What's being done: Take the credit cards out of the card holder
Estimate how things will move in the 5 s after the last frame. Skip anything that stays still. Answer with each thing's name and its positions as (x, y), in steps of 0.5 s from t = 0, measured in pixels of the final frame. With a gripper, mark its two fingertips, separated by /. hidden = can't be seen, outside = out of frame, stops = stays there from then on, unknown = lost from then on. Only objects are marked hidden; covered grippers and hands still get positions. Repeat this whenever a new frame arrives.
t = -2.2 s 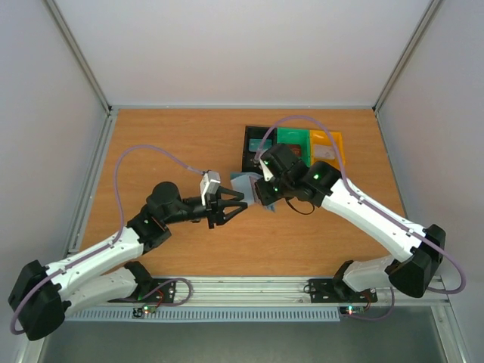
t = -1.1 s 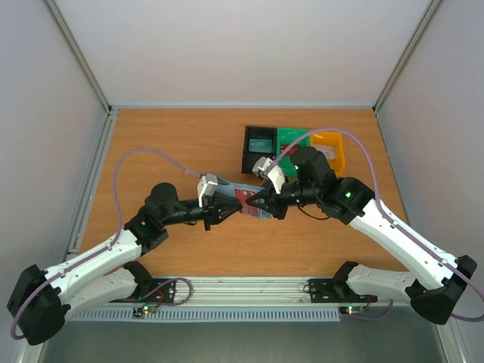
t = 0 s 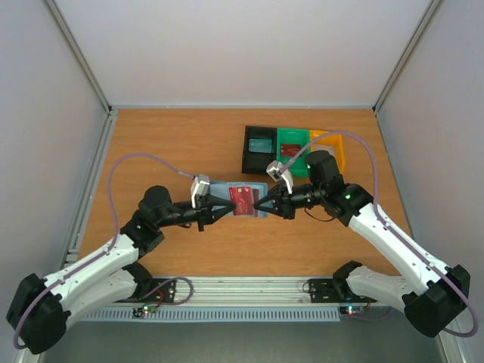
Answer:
blue card holder: (239, 199) (245, 197) (250, 208) (253, 230) stops
red VIP card: (242, 200) (236, 199) (227, 188) (224, 184) (227, 184) (235, 197) (242, 220) (239, 219) (234, 212) (220, 194) (197, 164)
robot's left gripper: (234, 204)/(234, 204) (229, 204)/(229, 204) (219, 193)/(219, 193) (218, 192)/(218, 192) (222, 191)/(222, 191) (228, 200)/(228, 200) (228, 202)/(230, 217) (230, 233)/(229, 244) (232, 230)/(232, 230) (212, 183)/(212, 183) (188, 167)/(188, 167)
robot's right gripper: (255, 205)/(255, 203) (262, 204)/(262, 201) (263, 216)/(264, 215) (267, 227)/(274, 225) (253, 206)/(264, 185) (238, 193)/(238, 191) (245, 206)/(245, 206) (238, 235)/(238, 234) (240, 233)/(240, 230) (254, 208)/(256, 183) (211, 189)/(205, 172)

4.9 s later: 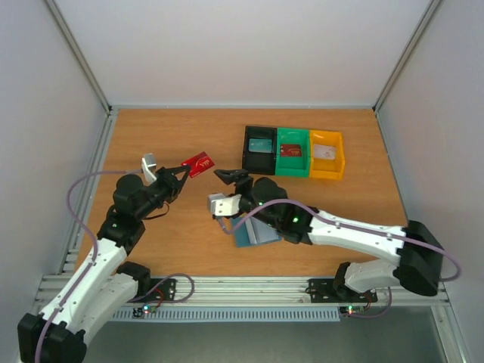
red VIP card: (198, 164) (193, 161) (196, 162) hidden hidden hidden (291, 150) stops
robot's left gripper: (189, 167)/(189, 167) (184, 165)/(184, 164) (183, 168)/(183, 162) (167, 205)/(174, 184) (161, 205)/(170, 185) (160, 206)/(171, 187) (160, 207)/(171, 187) (160, 208)/(171, 187) (160, 208)/(172, 188) (165, 210)/(179, 191) (193, 223)/(211, 211)
robot's right gripper: (217, 192)/(212, 173) (198, 170)/(194, 160) (196, 159)/(196, 159) (271, 119)/(271, 118) (296, 141)/(296, 141) (295, 142)/(295, 141) (293, 141)/(293, 140) (294, 148)/(291, 138) (299, 146)/(294, 120) (306, 125)/(333, 105) (287, 195)/(309, 186)

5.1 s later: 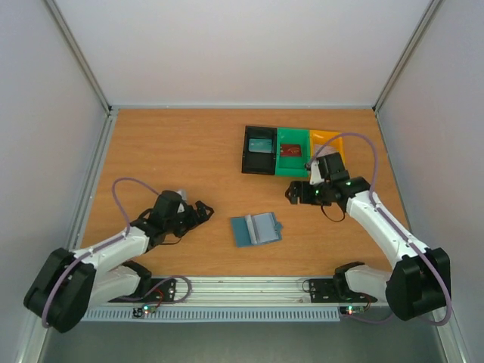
blue card holder: (256, 229) (256, 229) (252, 230) (249, 231) (246, 231) (243, 224) (247, 199) (248, 202) (249, 201) (248, 197) (243, 189)
robot's left gripper: (194, 223)/(213, 211) (215, 229)/(233, 228) (232, 230)/(245, 232) (234, 228)/(247, 231) (238, 229)/(239, 229) (239, 223)/(239, 223) (235, 198)/(235, 198) (236, 200)/(236, 201) (237, 201)/(237, 202) (237, 194)/(237, 195) (235, 188)/(236, 193)
robot's right gripper: (286, 199)/(308, 191) (274, 231)/(293, 224) (266, 231)/(278, 225) (258, 234)/(267, 228) (256, 233)/(264, 227) (269, 216)/(279, 207) (282, 215)/(291, 190) (276, 205)/(283, 183) (270, 205)/(275, 184) (256, 205)/(257, 192) (249, 193)/(250, 190)

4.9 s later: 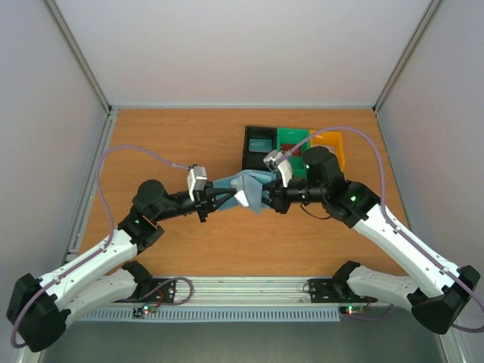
blue card holder: (244, 190) (235, 183) (233, 181) (247, 195) (250, 206) (250, 209) (242, 201) (235, 195) (227, 196) (224, 197) (227, 194)
robot's left gripper: (235, 190)/(236, 191) (231, 176)/(243, 200) (229, 179)/(238, 191) (235, 195)/(236, 196) (235, 206)/(235, 208) (234, 208)/(234, 209) (230, 200)/(230, 201) (225, 195)/(226, 196) (221, 198)/(222, 198) stops
robot's right gripper: (250, 194)/(251, 192) (247, 182)/(249, 180) (248, 183)/(250, 181) (258, 205)/(259, 202) (264, 218)/(266, 200) (272, 216)/(276, 194) (268, 214)/(272, 191) (246, 210)/(254, 189) (226, 209)/(240, 186) (221, 211)/(234, 188) (241, 194)/(252, 180)

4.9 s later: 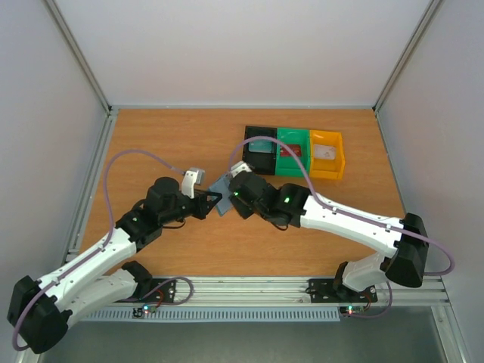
blue card holder: (226, 194) (234, 195) (244, 205) (247, 206) (248, 209) (244, 206) (253, 199) (254, 198) (253, 199) (249, 200) (246, 200)
robot's left gripper: (220, 195)/(221, 196) (221, 201)/(222, 201) (230, 207)/(231, 208) (229, 207)/(231, 213) (229, 206)/(231, 218) (236, 207)/(238, 218) (232, 206)/(234, 215) (232, 199)/(235, 219) (234, 206)/(235, 213) (232, 196)/(236, 204) (234, 200)/(237, 210)
robot's right gripper: (237, 197)/(248, 182) (248, 198)/(254, 190) (245, 204)/(248, 199) (255, 204)/(255, 202) (257, 210)/(257, 208) (248, 205)/(248, 203) (258, 198)/(258, 196) (257, 196)/(257, 194) (257, 196)/(257, 194) (252, 203)/(252, 201) (250, 201)/(250, 199)

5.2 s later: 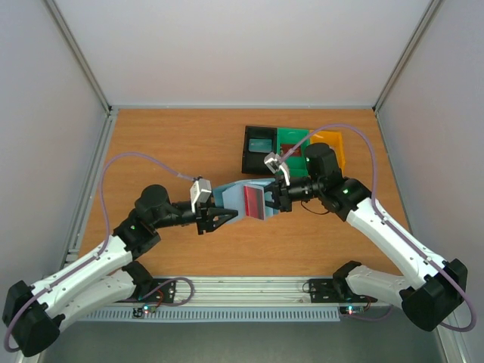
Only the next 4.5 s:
blue card holder: (246, 200) (245, 200) (240, 197) (239, 199) (239, 200) (249, 188) (238, 196) (236, 201) stops
red card with dark stripe: (254, 202) (253, 205) hidden hidden (248, 203) (256, 190) (241, 199) (241, 205) stops
robot's left gripper: (234, 200)/(237, 213) (234, 201)/(235, 203) (229, 200)/(229, 201) (227, 200)/(228, 201) (226, 200)/(227, 202) (217, 182)/(226, 193) (234, 200)/(237, 207) (232, 201)/(234, 209) (232, 203)/(235, 213) (230, 201)/(233, 210)
robot's right gripper: (250, 199)/(250, 197) (249, 202)/(249, 200) (267, 197)/(276, 175) (252, 207)/(261, 183) (251, 201)/(251, 200) (262, 189)/(263, 188) (242, 199)/(243, 197) (243, 205)/(243, 203) stops

